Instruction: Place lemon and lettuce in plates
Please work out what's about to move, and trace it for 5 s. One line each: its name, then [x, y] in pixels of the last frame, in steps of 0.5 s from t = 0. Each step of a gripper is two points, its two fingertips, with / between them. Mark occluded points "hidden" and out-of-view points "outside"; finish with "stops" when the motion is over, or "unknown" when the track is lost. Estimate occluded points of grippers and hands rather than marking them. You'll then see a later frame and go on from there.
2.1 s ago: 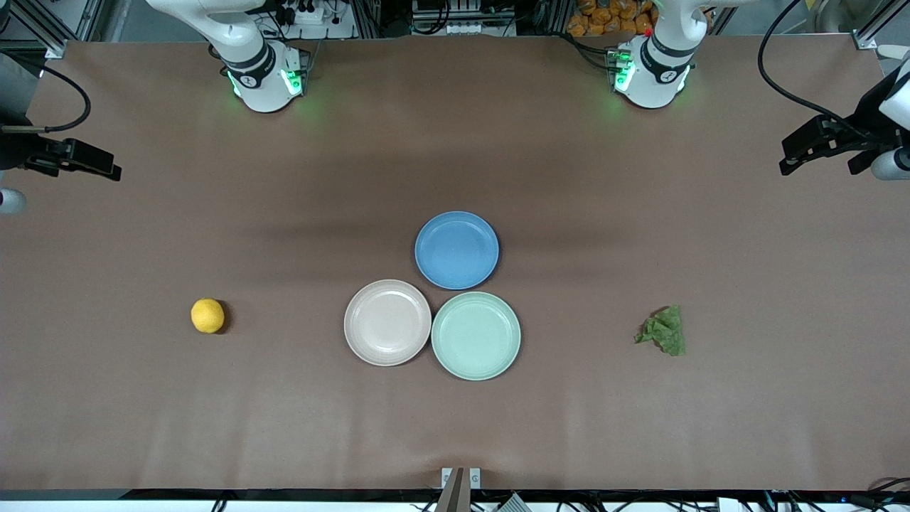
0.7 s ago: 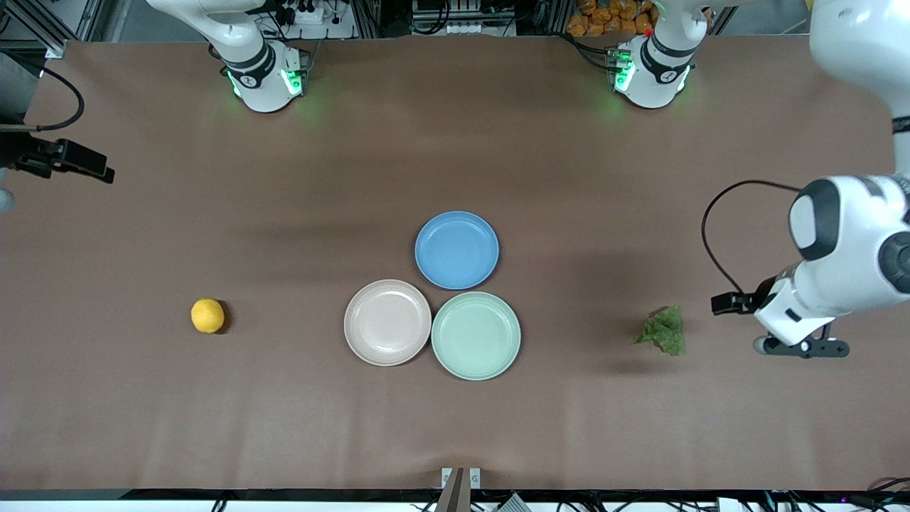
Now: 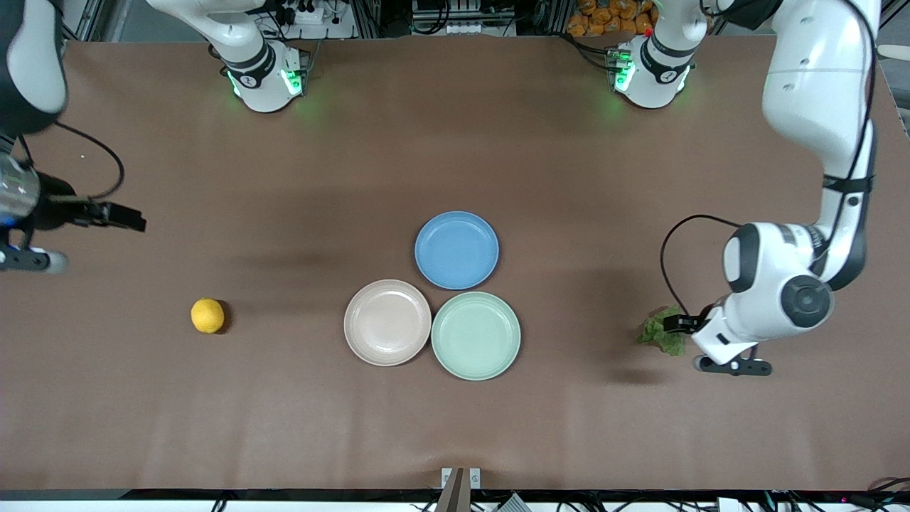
yellow lemon: [208, 316] [208, 316] [208, 316] [208, 316] [208, 316] [207, 316] [206, 317] [205, 317] [208, 318] [241, 316] [285, 312]
green lettuce leaf: [663, 330] [663, 330] [663, 330] [664, 331] [667, 340] [633, 345] [562, 339] [496, 333] [485, 337] stops
robot's left gripper: [671, 329]/[712, 332] [651, 330]/[690, 332] [652, 326]/[687, 326] [654, 329]/[677, 329] [667, 335]/[669, 335] [643, 349]/[645, 349] [547, 328]/[549, 328] [493, 330]/[495, 330] [468, 333]/[490, 326] [491, 341]/[528, 328] [604, 317]/[653, 305]
robot's right gripper: [92, 222]/[143, 226] [131, 265]/[177, 269] [153, 294]/[195, 296] [172, 311]/[211, 311] [182, 314]/[219, 315] [185, 321]/[221, 321] [194, 322]/[229, 322] [200, 323]/[226, 323] [206, 325]/[230, 324] [213, 329]/[237, 329] [261, 325]/[285, 328]

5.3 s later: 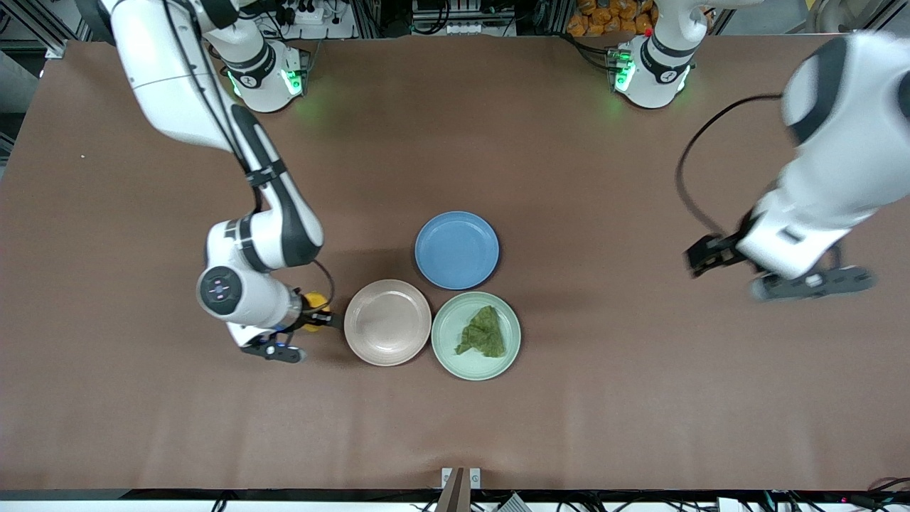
yellow lemon: [314, 310] [339, 310] [364, 309] [381, 308] stops
robot's left gripper: [695, 273]/[751, 268] [740, 213]/[801, 209] [755, 186]/[816, 180] [764, 184]/[825, 176] [763, 184]/[823, 177] [758, 185]/[817, 179] [768, 187]/[827, 179] [767, 186]/[826, 178] [772, 185]/[833, 177] stops
robot's right gripper: [306, 316]/[330, 321] [349, 314]/[374, 317] [369, 313]/[392, 316] [374, 314]/[399, 316] [367, 319]/[403, 323] [359, 316]/[397, 321] [311, 320]/[351, 326] [235, 315]/[277, 317] [162, 307]/[211, 309] [94, 272]/[148, 277] [50, 228]/[109, 232]

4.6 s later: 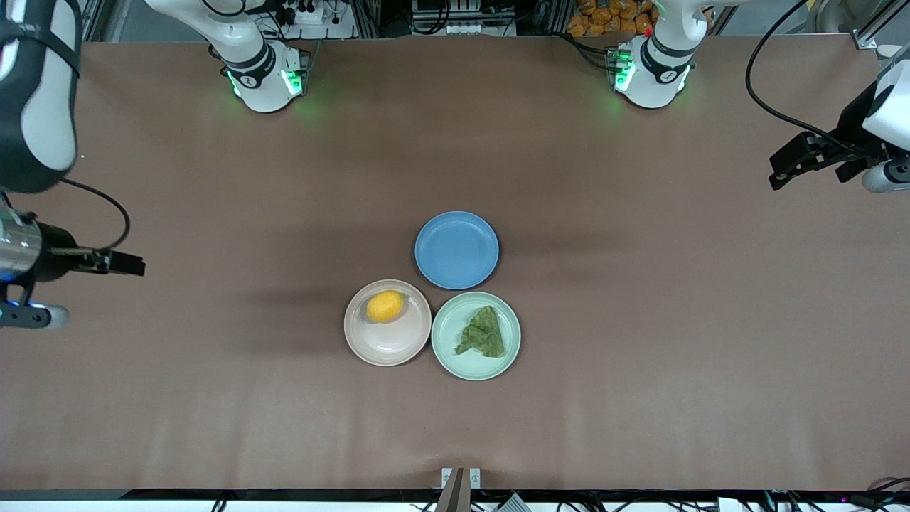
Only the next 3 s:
robot's right gripper: [87, 265]/[142, 270] [42, 220]/[102, 223] [25, 198]/[85, 198] [35, 185]/[94, 184] [52, 163]/[109, 161] [59, 156]/[115, 153] [58, 164]/[115, 161]

